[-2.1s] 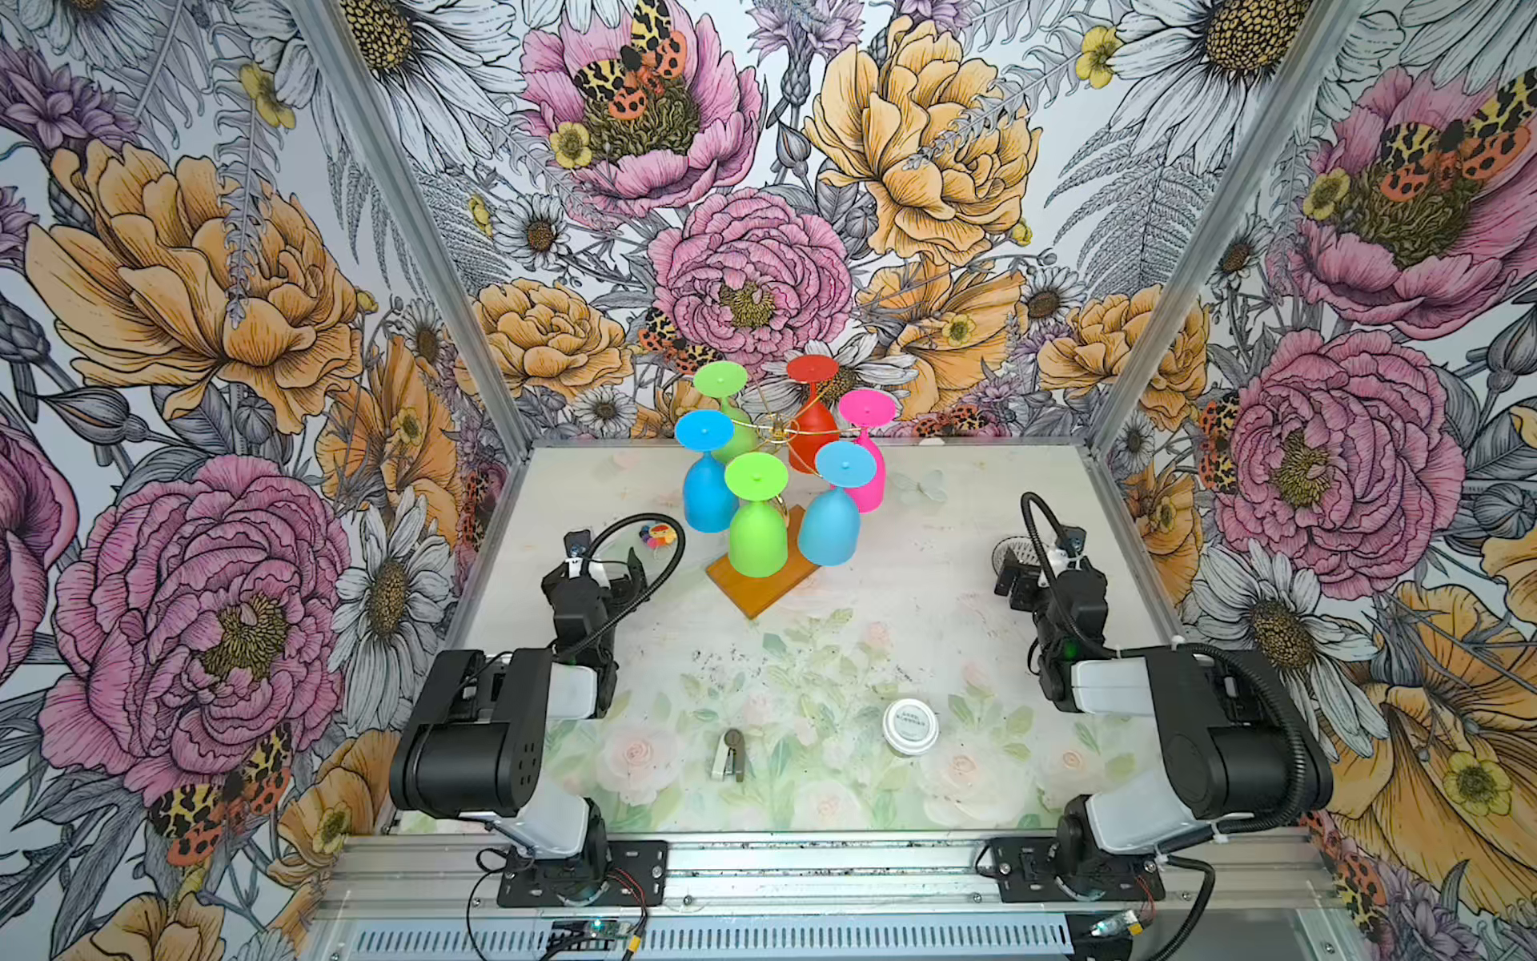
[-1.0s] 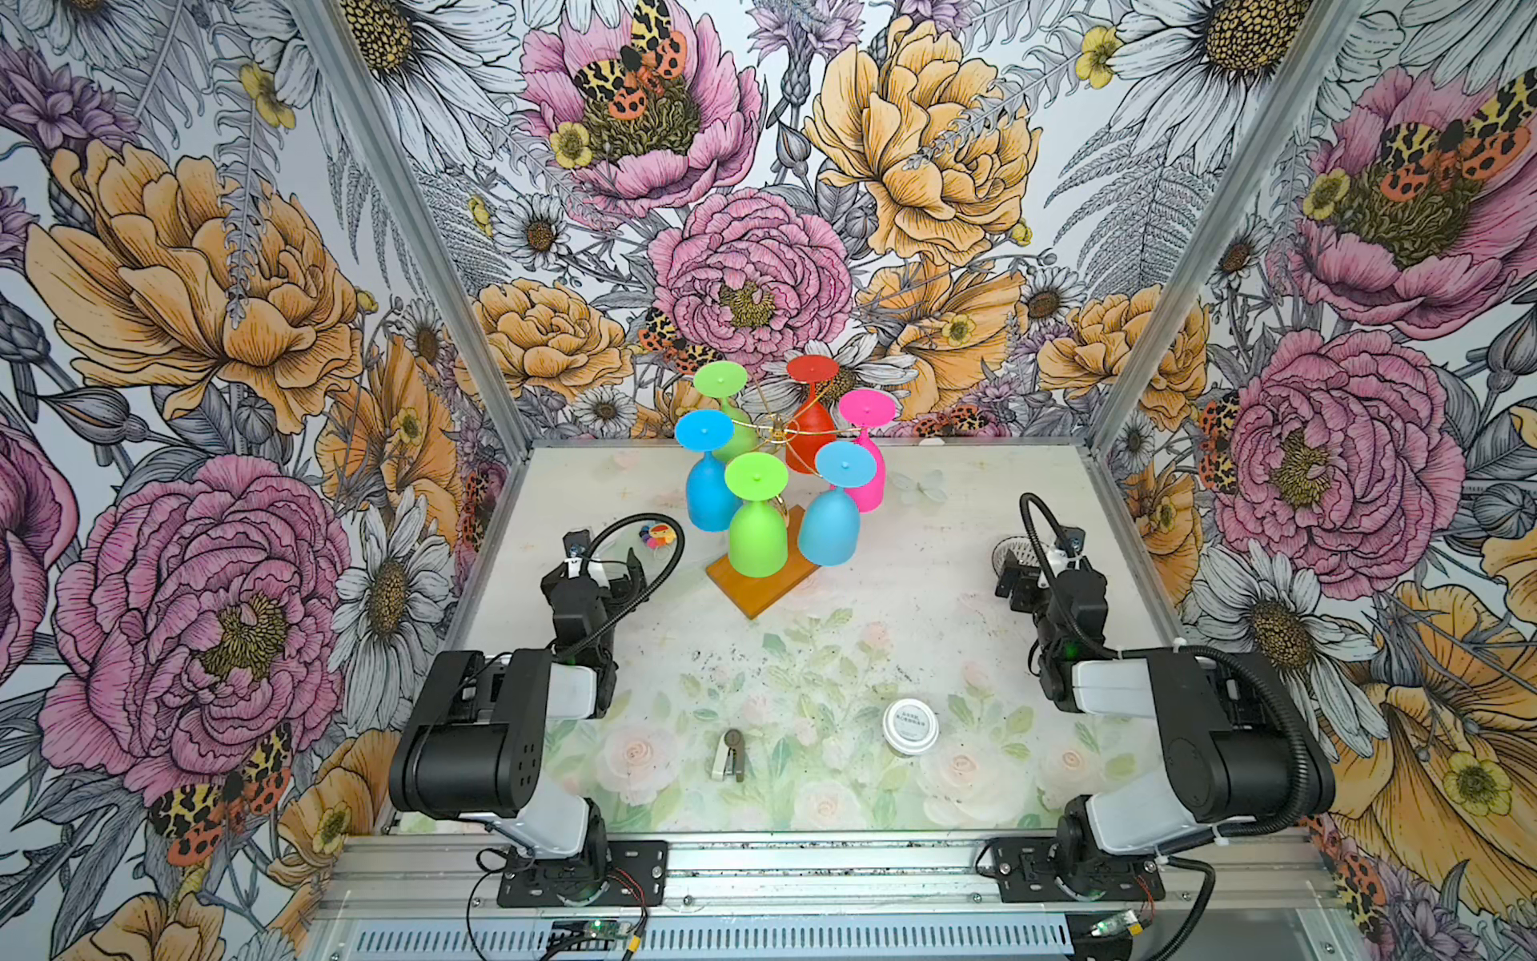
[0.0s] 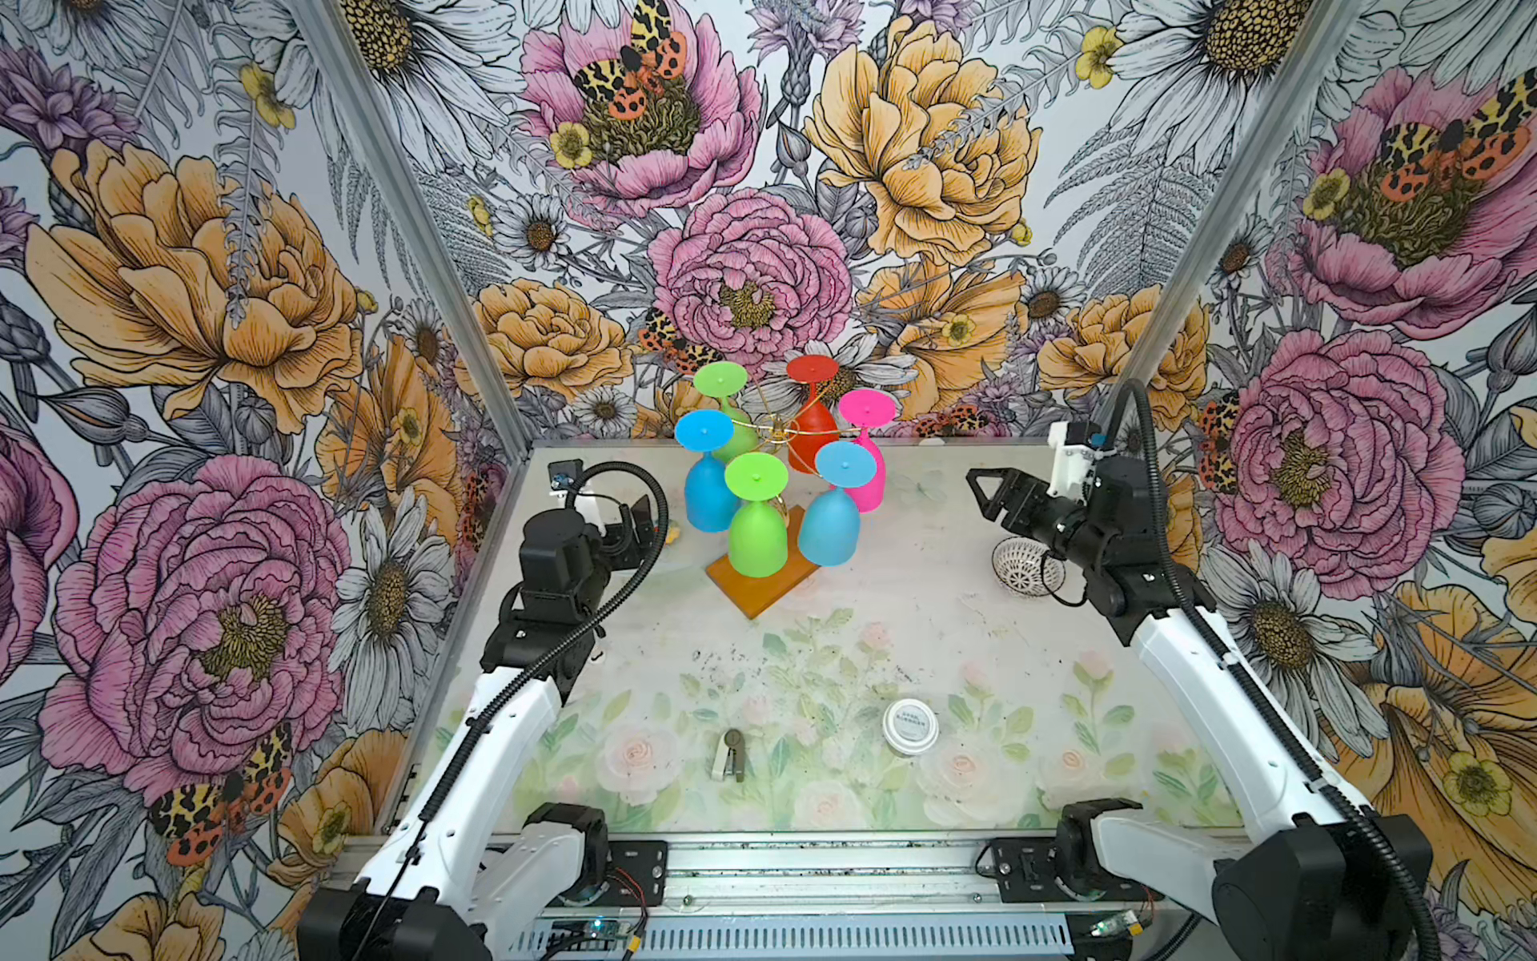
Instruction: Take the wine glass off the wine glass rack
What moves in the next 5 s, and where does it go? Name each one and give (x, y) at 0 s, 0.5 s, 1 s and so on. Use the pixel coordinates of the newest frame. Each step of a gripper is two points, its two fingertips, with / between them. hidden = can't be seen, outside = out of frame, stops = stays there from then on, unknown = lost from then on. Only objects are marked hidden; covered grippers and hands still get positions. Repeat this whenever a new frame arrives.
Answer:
robot's left gripper: (577, 508)/(646, 501) (617, 510)/(682, 516) (630, 510)/(693, 524) stops
robot's right gripper: (970, 474)/(1004, 489) (901, 447)/(918, 461) (869, 452)/(882, 465) (858, 457)/(867, 466) (857, 461)/(862, 467) (858, 463)/(860, 465) (855, 460)/(855, 461) (853, 456)/(853, 457) (850, 451)/(851, 452) stops

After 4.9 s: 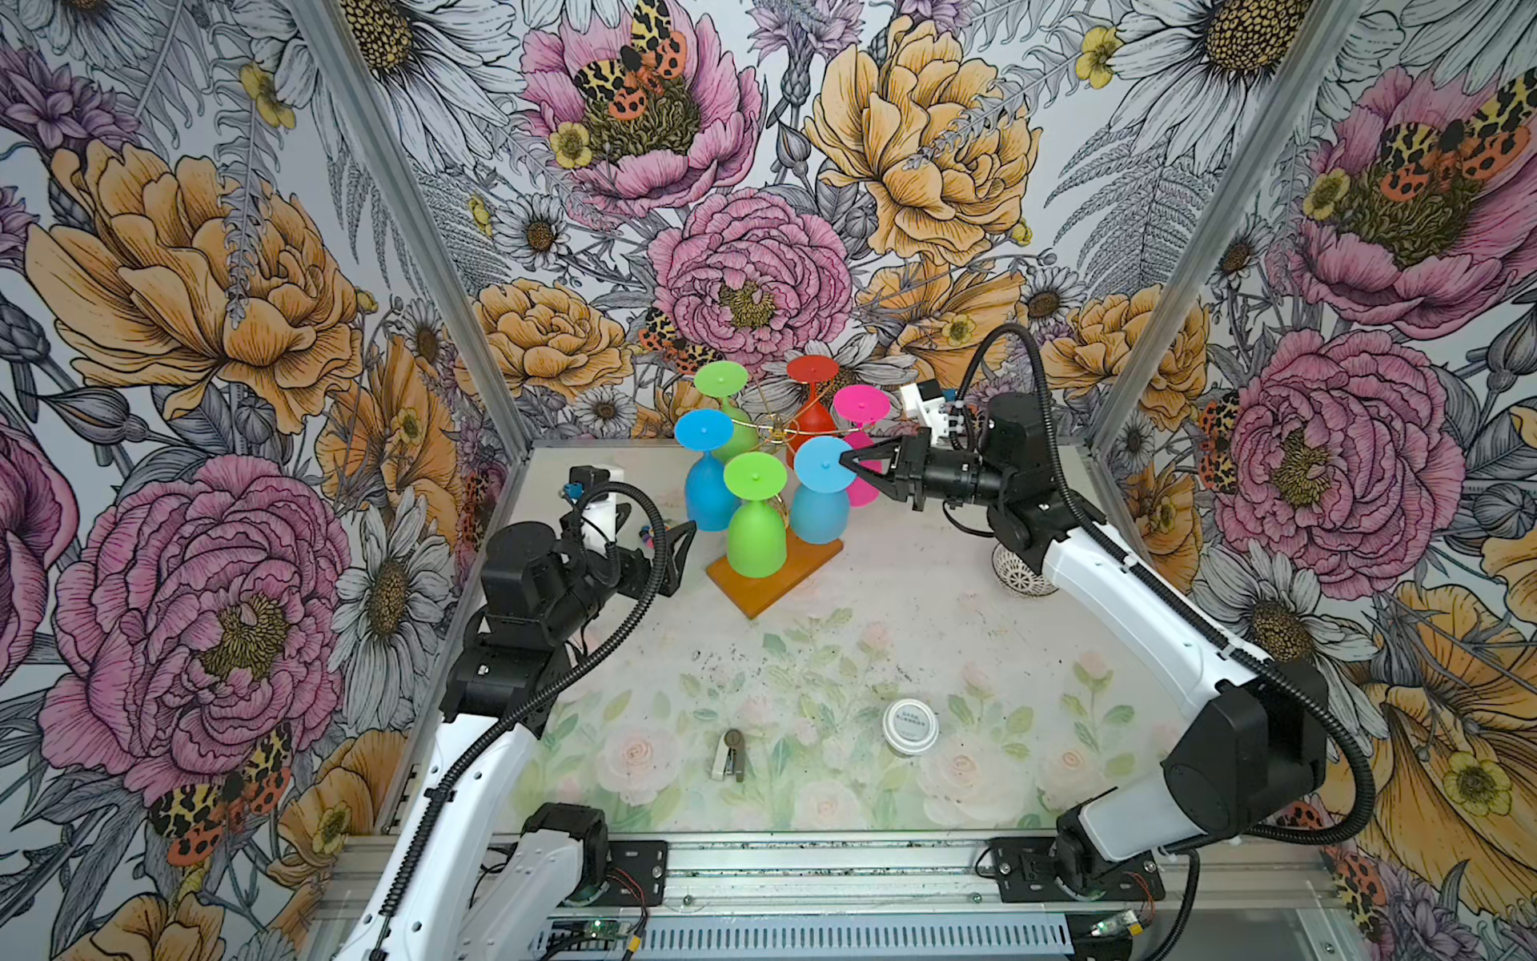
light blue wine glass: (821, 490) (819, 478) (827, 461) (839, 462) (853, 476) (865, 502) (869, 550) (860, 561) (851, 572) stops
robot's left gripper: (631, 508)/(693, 526) (630, 508)/(693, 526) (629, 507)/(692, 526) (629, 509)/(692, 527) (642, 505)/(700, 524) (684, 523)/(732, 543) (740, 541)/(775, 562) (781, 564)/(806, 578) (811, 586)/(825, 596) (825, 596)/(832, 601) (828, 600)/(830, 602)
robot's right gripper: (840, 459)/(841, 460) (839, 446)/(839, 447) (846, 431)/(846, 432) (863, 436)/(863, 437) (876, 446)/(876, 447) (887, 480)/(887, 480) (887, 540)/(888, 540) (869, 574)/(869, 573) stops

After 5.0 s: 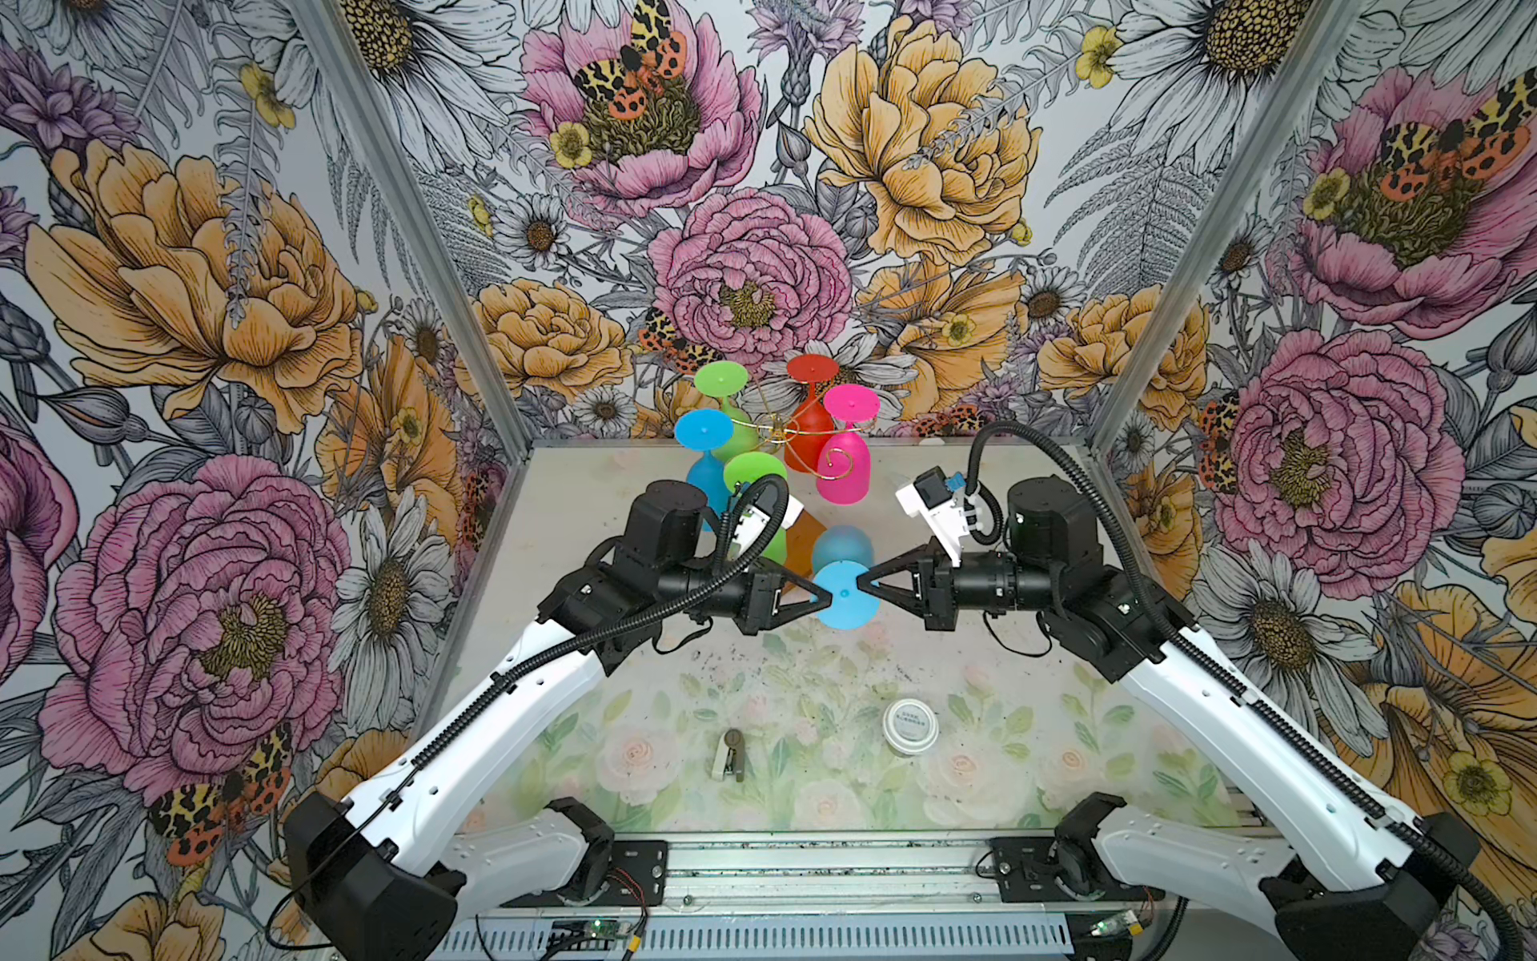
robot's left gripper: (828, 600)/(830, 602) (831, 604)/(832, 605) (836, 618)/(837, 619) (836, 642)/(838, 644) (836, 661)/(837, 664) (830, 675)/(831, 678) (815, 678)/(815, 681) (808, 661)/(807, 664) (806, 654)/(805, 656) (810, 642)/(809, 644) (810, 639)/(809, 641)
robot's right gripper: (858, 580)/(859, 580) (860, 580)/(864, 575) (893, 548)/(907, 541) (917, 543)/(942, 548) (915, 549)/(943, 554) (900, 543)/(926, 548) (888, 529)/(912, 532) (878, 529)/(900, 533) (877, 532)/(896, 535) (878, 541)/(893, 543) (882, 547)/(886, 548)

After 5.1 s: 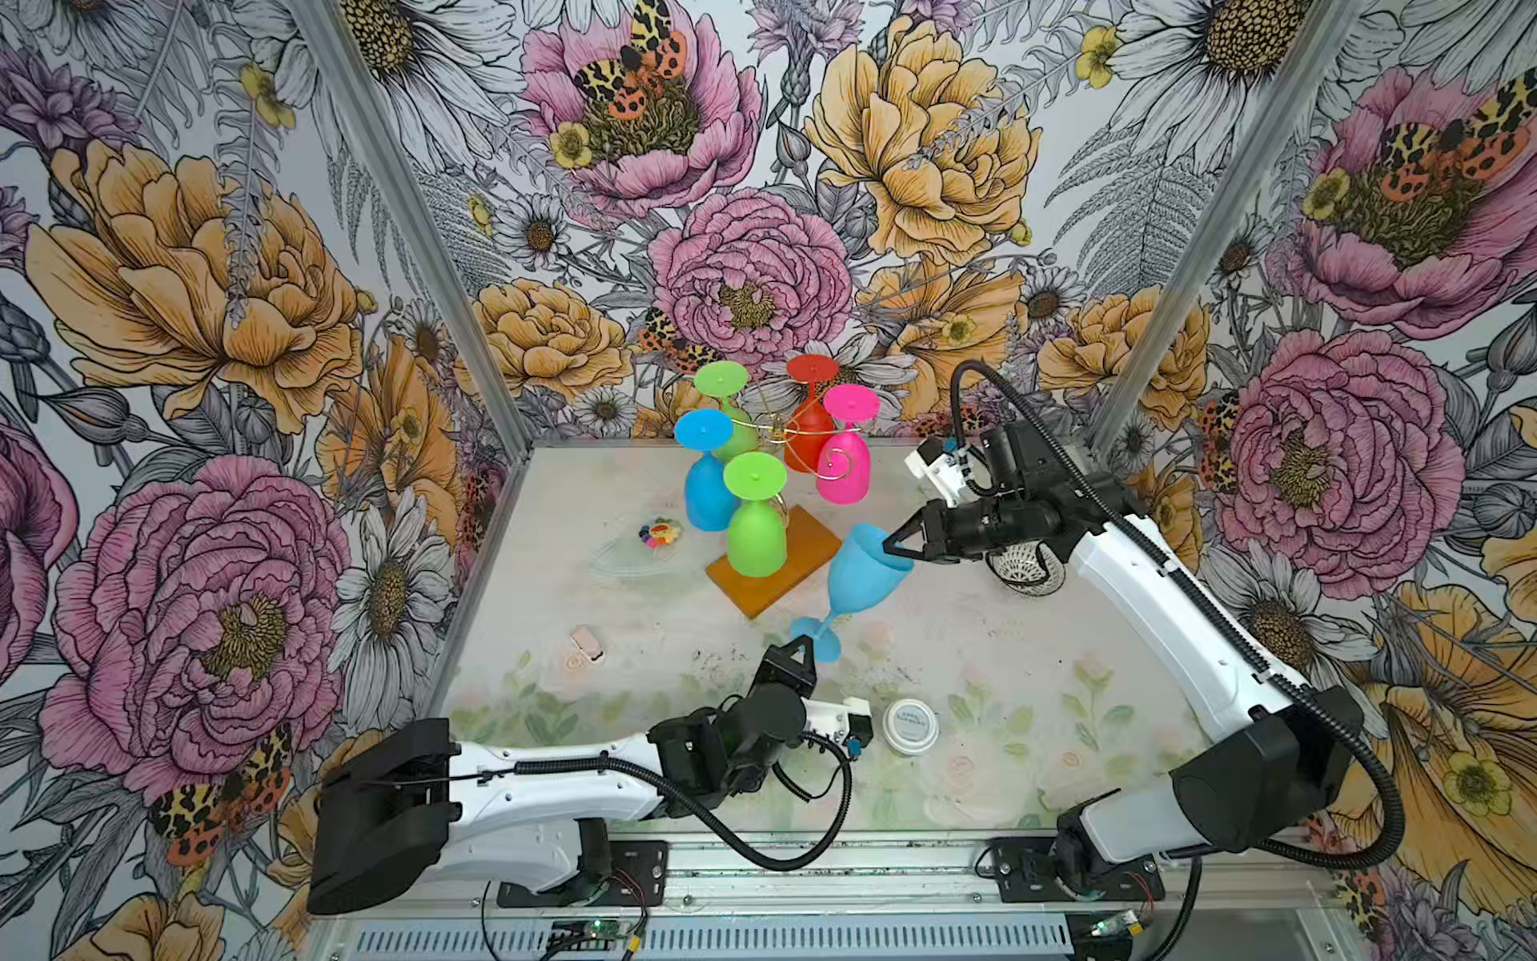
light blue wine glass: (857, 584) (853, 581) (862, 577) (893, 560) (917, 543) (909, 517) (898, 485) (890, 469) stops
robot's left gripper: (808, 638)/(808, 640) (811, 632)/(805, 645) (812, 631)/(807, 665) (775, 604)/(803, 655) (710, 562)/(764, 603) (660, 541)/(719, 565) (628, 531)/(688, 542) stops
robot's right gripper: (885, 548)/(886, 548) (886, 551)/(887, 552) (896, 547)/(897, 547) (930, 535)/(931, 535) (953, 520)/(954, 520) (943, 492)/(944, 492) (932, 461)/(933, 461) (920, 443)/(921, 443) stops

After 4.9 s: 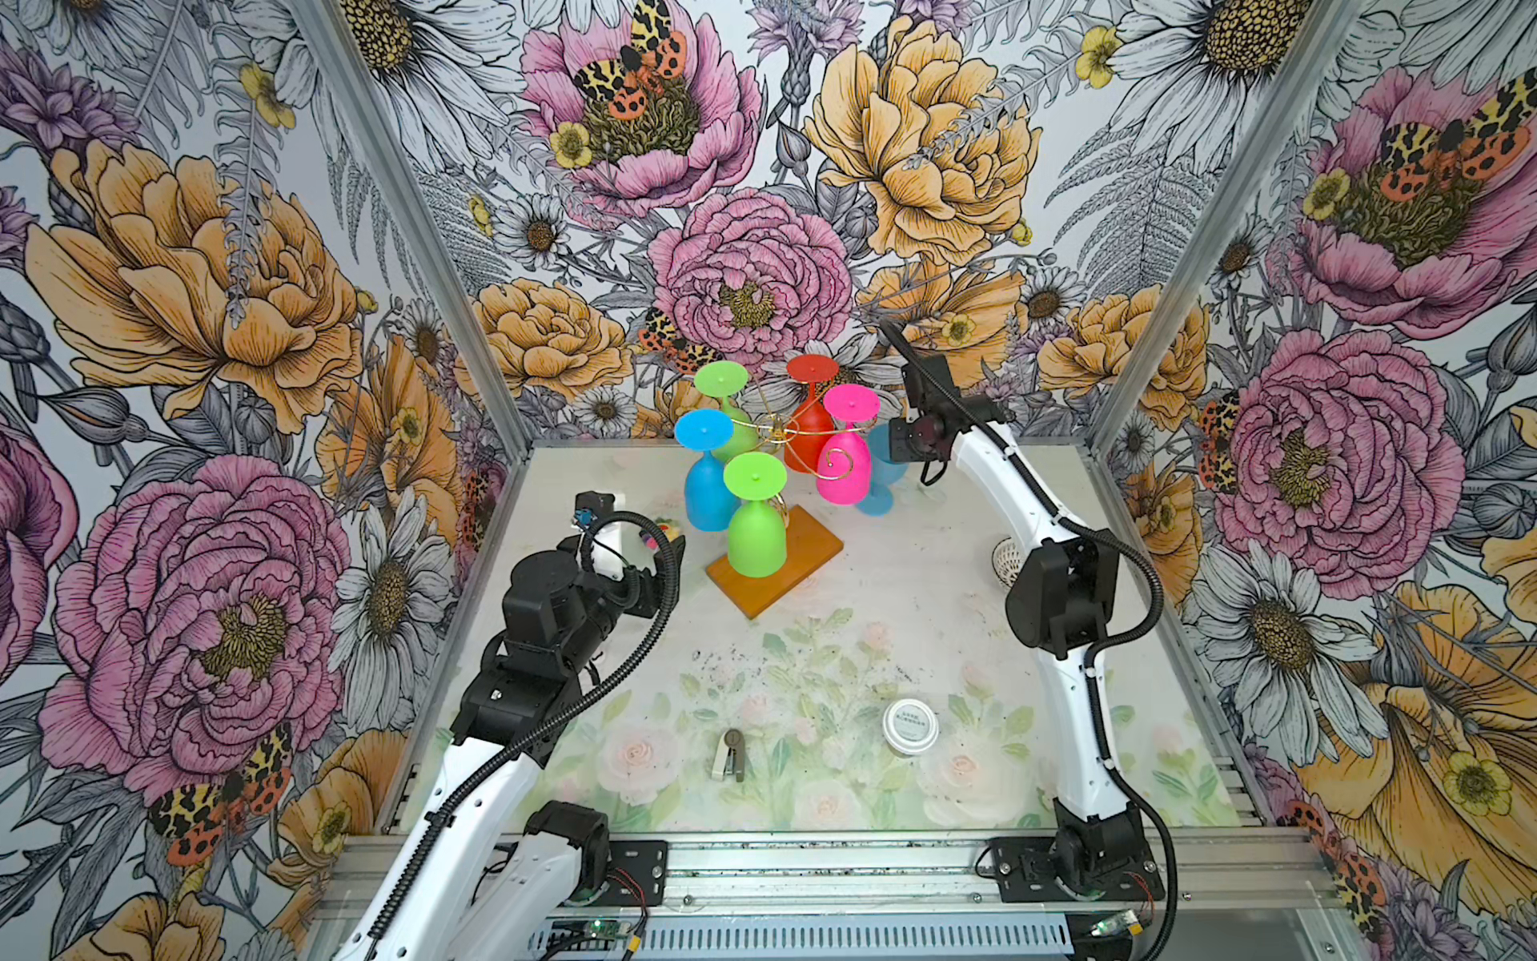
robot's right gripper: (911, 444)/(912, 444) (908, 444)/(911, 444) (903, 439)/(912, 439) (895, 439)/(914, 439) (901, 436)/(930, 435) (911, 416)/(943, 419) (902, 401)/(929, 407) (890, 377)/(913, 388) (876, 373)/(896, 386) (871, 379)/(888, 392) (865, 386)/(881, 398)

